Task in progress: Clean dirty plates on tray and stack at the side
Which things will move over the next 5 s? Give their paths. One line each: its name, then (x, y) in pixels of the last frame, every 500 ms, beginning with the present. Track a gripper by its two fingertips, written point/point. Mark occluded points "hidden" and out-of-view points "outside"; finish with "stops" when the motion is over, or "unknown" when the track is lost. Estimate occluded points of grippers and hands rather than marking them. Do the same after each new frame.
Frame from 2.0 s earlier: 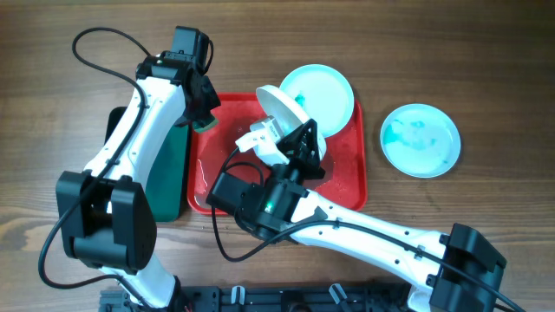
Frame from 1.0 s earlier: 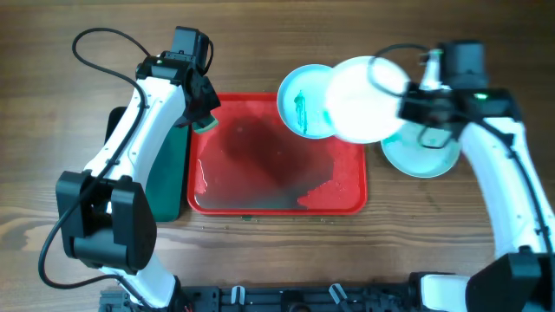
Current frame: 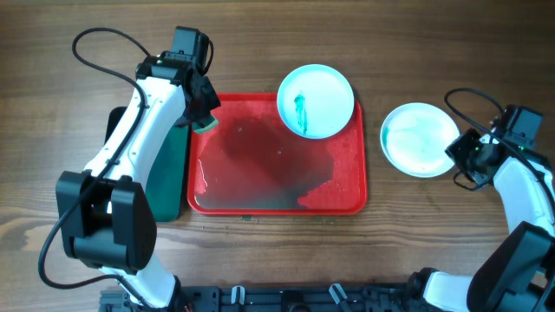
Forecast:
light blue plate: (316, 101) (316, 101) (316, 101) (316, 101) (285, 143) (270, 144) (264, 135) (259, 140) (254, 151) (254, 147) (252, 145)
green sponge: (205, 122) (205, 122) (205, 122) (205, 121) (205, 121) (205, 121) (205, 122) (217, 130) (237, 154) (249, 163) (231, 152)
robot's left gripper: (198, 111)/(198, 110) (198, 111)/(198, 110) (198, 111)/(198, 111) (198, 109)/(198, 109) (198, 109)/(198, 109) (198, 109)/(198, 109) (198, 111)/(198, 111) (208, 112)/(208, 112) (240, 146)/(240, 146) (266, 175)/(266, 175) (222, 145)/(222, 145)
robot's right gripper: (450, 147)/(460, 159) (362, 97)/(380, 103) (347, 118)/(354, 121) (343, 119)/(347, 121) (322, 150)/(322, 151) (293, 137)/(311, 137) (299, 130)/(299, 130) (295, 146)/(295, 146) (290, 150)/(290, 150) stops

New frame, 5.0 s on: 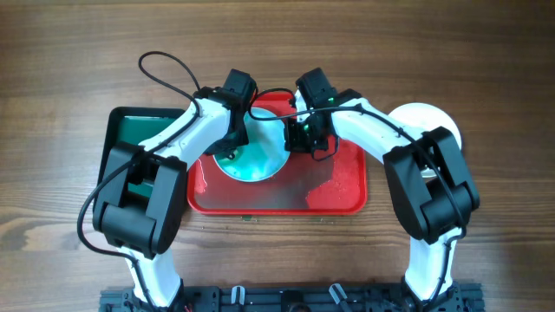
light blue plate: (251, 145) (254, 149) (251, 149) (251, 152) (251, 153) (250, 149) (251, 147) (251, 147) (250, 148) (249, 149) (273, 134)
green sponge: (228, 150) (266, 158) (256, 143) (251, 147) (256, 164) (250, 164) (247, 160) (243, 158) (237, 155) (230, 153) (221, 137)
robot's left gripper: (221, 146)/(221, 146) (272, 156)/(272, 156) (247, 138)/(247, 138) (242, 151)/(242, 151) (268, 155)/(268, 155) (245, 155)/(245, 155) (246, 152)/(246, 152) (241, 152)/(242, 152) (257, 146)/(257, 146) (226, 149)/(226, 149) (213, 115)/(213, 115)

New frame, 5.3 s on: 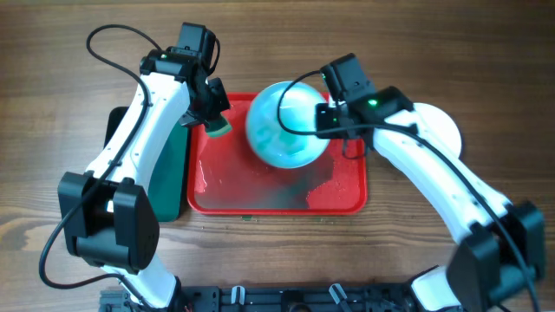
light blue plate: (288, 125) (321, 117) (318, 114) (326, 110) (342, 95) (344, 88) (353, 106) (399, 127) (422, 138) stops
green sponge: (217, 127) (218, 132) (219, 131) (219, 131) (219, 131) (219, 131) (219, 131) (219, 131) (212, 139) (185, 155) (157, 176)
robot's left gripper: (213, 114)/(213, 114) (214, 119)/(215, 119) (215, 119)/(215, 119) (215, 117)/(215, 117) (215, 117)/(215, 117) (215, 117)/(215, 117) (215, 117)/(215, 117) (215, 117)/(215, 117) (215, 117)/(215, 117) (160, 138)/(161, 138) (155, 166)/(156, 165)
robot's right gripper: (331, 123)/(332, 123) (348, 113)/(349, 113) (348, 115)/(348, 115) (359, 114)/(359, 114) (370, 101)/(370, 101) (369, 94)/(369, 94) (372, 118)/(372, 118) (462, 137)/(463, 137) (441, 147)/(458, 162) (363, 109)/(392, 113) (354, 110)/(384, 113)

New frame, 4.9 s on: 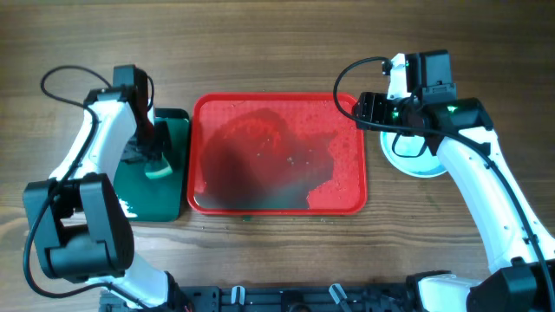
robot's left gripper: (156, 158)/(156, 158) (129, 171)/(170, 159) (122, 146)/(165, 131) (122, 146)/(165, 131) (122, 146)/(165, 131) (123, 146)/(166, 131) (123, 146)/(166, 131) (123, 146)/(166, 131) (96, 140)/(144, 123) (89, 143)/(147, 131) (119, 153)/(169, 148)
robot's right gripper: (354, 110)/(384, 113) (354, 110)/(384, 113) (363, 92)/(402, 92) (375, 103)/(423, 106) (391, 80)/(442, 82) (383, 149)/(430, 140) (372, 167)/(416, 155) stops

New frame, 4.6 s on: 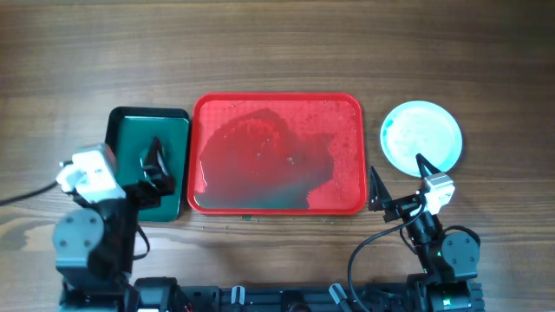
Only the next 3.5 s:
robot's left gripper: (96, 145)/(152, 135) (124, 158)/(173, 153) (127, 163)/(174, 157) (129, 169)/(175, 161) stops

